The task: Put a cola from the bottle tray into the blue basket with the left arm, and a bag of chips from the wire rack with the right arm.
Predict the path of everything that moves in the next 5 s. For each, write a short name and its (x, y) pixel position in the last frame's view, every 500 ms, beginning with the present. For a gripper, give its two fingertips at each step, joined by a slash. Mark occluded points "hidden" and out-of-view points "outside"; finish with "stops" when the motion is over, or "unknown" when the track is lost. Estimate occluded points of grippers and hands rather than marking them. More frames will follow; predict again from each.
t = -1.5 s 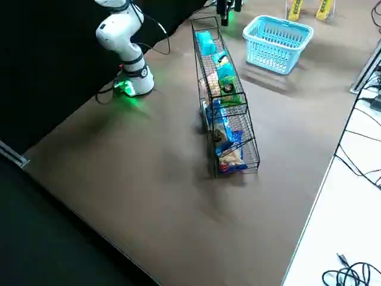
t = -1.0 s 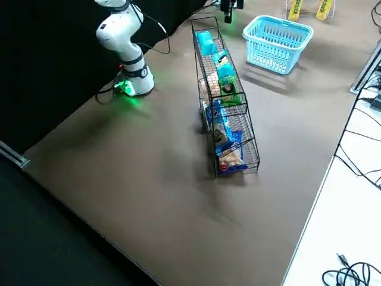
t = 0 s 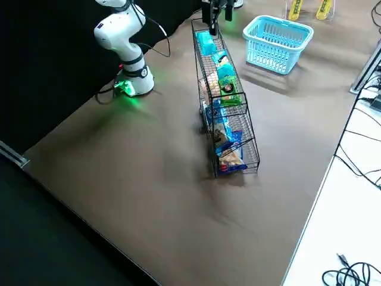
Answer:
turquoise chip bag: (223, 65) (223, 65) (223, 65) (223, 66) (224, 66) (224, 67) (224, 67) (225, 64) (229, 43) (237, 24) (261, 11)
left gripper: (213, 35)/(229, 20) (217, 48)/(227, 35) (221, 62)/(225, 50) (222, 64)/(226, 53) (223, 66)/(226, 56) (223, 68)/(227, 59) (223, 67)/(226, 61) (224, 62)/(227, 59) (228, 40)/(231, 38) (236, 20)/(239, 18) (258, 7)/(262, 5)

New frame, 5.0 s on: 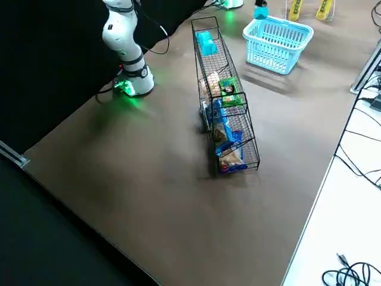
turquoise chip bag: (261, 11) (273, 15) (282, 21) (280, 37) (277, 52) (276, 52) stops
red cola bottle: hidden hidden hidden hidden hidden hidden hidden (261, 29) (258, 34) (254, 39) (252, 42)
left gripper: (258, 7)/(262, 5) (270, 11)/(275, 9) (279, 15)/(286, 12) (278, 19)/(286, 12) (276, 23)/(286, 12) (262, 26)/(271, 13) (247, 28)/(257, 14) (234, 31)/(245, 15) (231, 32)/(242, 16) (227, 33)/(239, 17) (226, 33)/(238, 18)
right gripper: outside outside outside outside outside outside outside (268, 16)/(270, 19) (275, 13)/(280, 12) (283, 10)/(290, 6) outside

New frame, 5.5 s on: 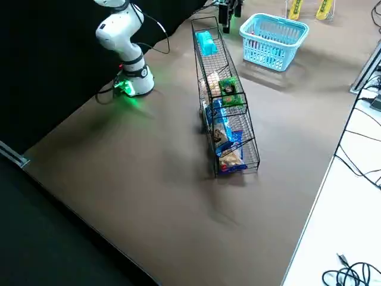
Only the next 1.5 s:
left gripper: (226, 33)/(238, 17) (227, 31)/(237, 15) (229, 29)/(239, 13) (231, 26)/(241, 11)

